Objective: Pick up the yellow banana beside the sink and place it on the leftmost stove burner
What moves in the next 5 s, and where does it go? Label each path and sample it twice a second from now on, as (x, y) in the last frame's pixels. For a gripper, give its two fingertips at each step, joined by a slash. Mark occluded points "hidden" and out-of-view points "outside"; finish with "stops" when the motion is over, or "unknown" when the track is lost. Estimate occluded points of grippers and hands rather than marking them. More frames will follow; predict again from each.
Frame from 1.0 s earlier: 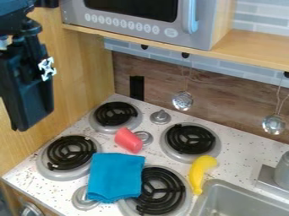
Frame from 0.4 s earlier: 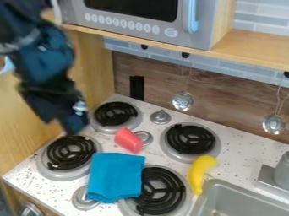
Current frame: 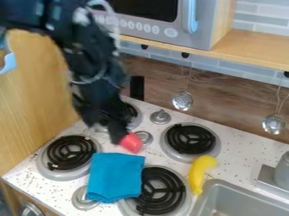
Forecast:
yellow banana: (200, 172) (200, 172) (200, 172) (200, 172) (200, 172) (200, 172) (205, 170) (197, 152) (154, 138) (107, 128) (85, 135)
black robot gripper: (90, 126)/(116, 143) (131, 138)/(156, 154) (155, 150)/(182, 164) (173, 154)/(201, 165) (176, 162)/(204, 172) (184, 168)/(213, 175) (195, 166)/(213, 171) (187, 148)/(207, 154) (145, 134)/(163, 140) (99, 123)/(114, 129) (77, 130)/(91, 135)

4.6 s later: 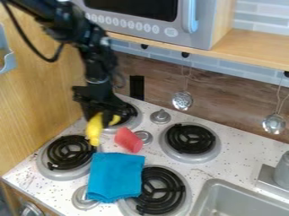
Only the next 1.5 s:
yellow banana: (98, 126) (82, 137) (71, 145) (69, 149)
black robot gripper: (90, 121)/(105, 127) (74, 132)/(88, 137) (63, 136)/(79, 143) (61, 128)/(80, 140)

